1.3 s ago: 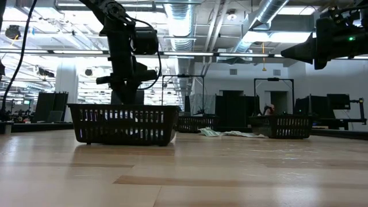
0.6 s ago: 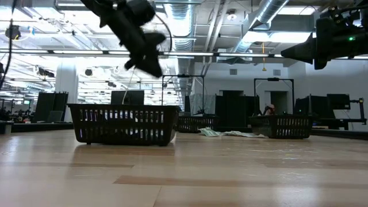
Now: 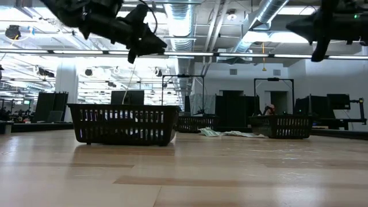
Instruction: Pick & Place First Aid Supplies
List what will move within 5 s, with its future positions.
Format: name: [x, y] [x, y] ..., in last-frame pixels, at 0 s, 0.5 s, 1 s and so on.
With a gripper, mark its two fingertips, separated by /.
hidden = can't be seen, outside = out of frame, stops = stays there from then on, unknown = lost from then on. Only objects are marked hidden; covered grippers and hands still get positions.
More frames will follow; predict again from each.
robot's right gripper: [285, 27]/[285, 27] [300, 32]/[301, 32] [240, 56]/[240, 56] [220, 87]/[221, 89] [221, 117]/[221, 118] [225, 134]/[226, 133] [229, 134]/[229, 134] [217, 116]/[217, 116] [214, 113]/[214, 114] [203, 111]/[200, 111] [214, 127]/[211, 126]

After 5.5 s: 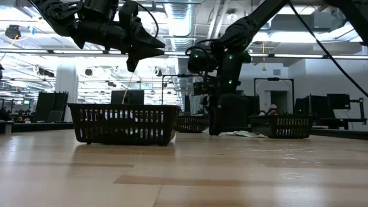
small wrapped bandage: [211, 132] [207, 132] [197, 114] [185, 92] [171, 69] [169, 63] [173, 65] [167, 61] [167, 61] [165, 65] [143, 95]
robot's left gripper: [164, 52]/[164, 47] [164, 53]/[164, 47] [164, 53]/[164, 47] [162, 61]/[164, 55] [160, 72]/[163, 66] [164, 70]/[167, 64] [164, 70]/[166, 64] [167, 62]/[169, 56] [168, 60]/[169, 58] [168, 60]/[168, 60] [146, 93]/[146, 93]
robot's right gripper: [214, 138]/[211, 136] [215, 148]/[213, 147] [197, 123]/[197, 123] [181, 92]/[181, 92] [166, 65]/[166, 65] [163, 60]/[163, 60] [169, 65]/[169, 65] [162, 60]/[162, 60] [162, 60]/[162, 60] [163, 60]/[163, 60] [177, 69]/[178, 72]

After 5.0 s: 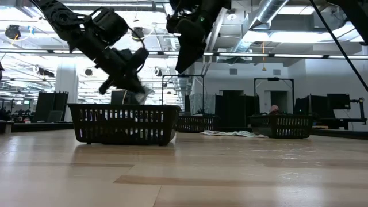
robot's left gripper: [146, 93]/[146, 93] [134, 97]/[135, 96] stops
robot's right gripper: [177, 69]/[178, 72] [179, 70]/[181, 73] [189, 75]/[190, 78] [224, 122]/[224, 122] [236, 136]/[236, 134] [245, 136]/[243, 132] [252, 134]/[248, 131] [252, 133]/[245, 130] stops

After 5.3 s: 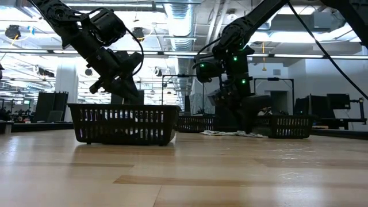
wide white bandage packet: [251, 135] [251, 135] [251, 135] [247, 132] [244, 130] [240, 128] [223, 130] [206, 132] [202, 132] stops
robot's left gripper: [133, 99]/[138, 97] [133, 99]/[138, 97] [133, 99]/[138, 97] [133, 99]/[138, 97] [133, 99]/[138, 97] [133, 99]/[138, 97] [136, 99]/[141, 96] [139, 97]/[143, 93] stops
robot's right gripper: [247, 134]/[240, 131] [245, 134]/[237, 131] [242, 134]/[236, 132] [241, 134]/[237, 132] [239, 133]/[239, 133] [230, 120]/[230, 120] [206, 94]/[206, 94] [197, 84]/[197, 84] [208, 106]/[201, 105] [210, 127]/[203, 123] [207, 136]/[203, 133]

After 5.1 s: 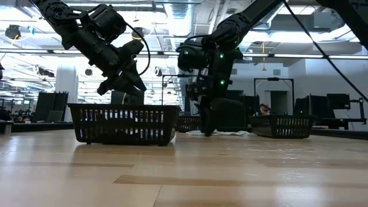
wide white bandage packet: [202, 133] [203, 133] [204, 133] [204, 133] [204, 133] [208, 133] [201, 116] [183, 86] [170, 67] [167, 64] [163, 62]
robot's left gripper: [141, 96]/[145, 91] [141, 95]/[145, 91] [141, 95]/[145, 91] [141, 95]/[145, 91] [141, 95]/[145, 90] [142, 95]/[146, 90] [142, 95]/[146, 90] [150, 86]/[152, 81] [161, 64]/[160, 63] stops
robot's right gripper: [207, 138]/[203, 135] [208, 137]/[208, 137] [203, 117]/[203, 117] [224, 124]/[219, 122] [218, 124]/[208, 122] [226, 141]/[219, 138] [223, 137]/[223, 137] [192, 83]/[192, 83] [192, 64]/[192, 64] [186, 59]/[186, 59] [175, 54]/[175, 54]

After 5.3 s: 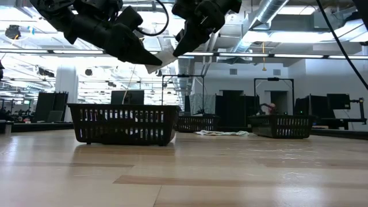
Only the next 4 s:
wide white bandage packet: [161, 60] [151, 77] [129, 104] hidden hidden hidden hidden hidden hidden
white bandage packet: [214, 133] [214, 133] [214, 133] [214, 133] [214, 133] [214, 133] [214, 133] [214, 133] [203, 128]
robot's left gripper: [161, 63]/[161, 63] [152, 79]/[152, 79] [129, 100]/[131, 100] [130, 100]/[134, 99] [132, 99]/[135, 98] [132, 99]/[136, 98] stops
robot's right gripper: [175, 55]/[175, 55] [181, 64]/[179, 65] [192, 75]/[192, 76] [206, 97]/[205, 97] [211, 121]/[209, 120] [216, 130]/[213, 128] [212, 131]/[210, 129] [215, 147]/[214, 146] [203, 139]/[203, 139]

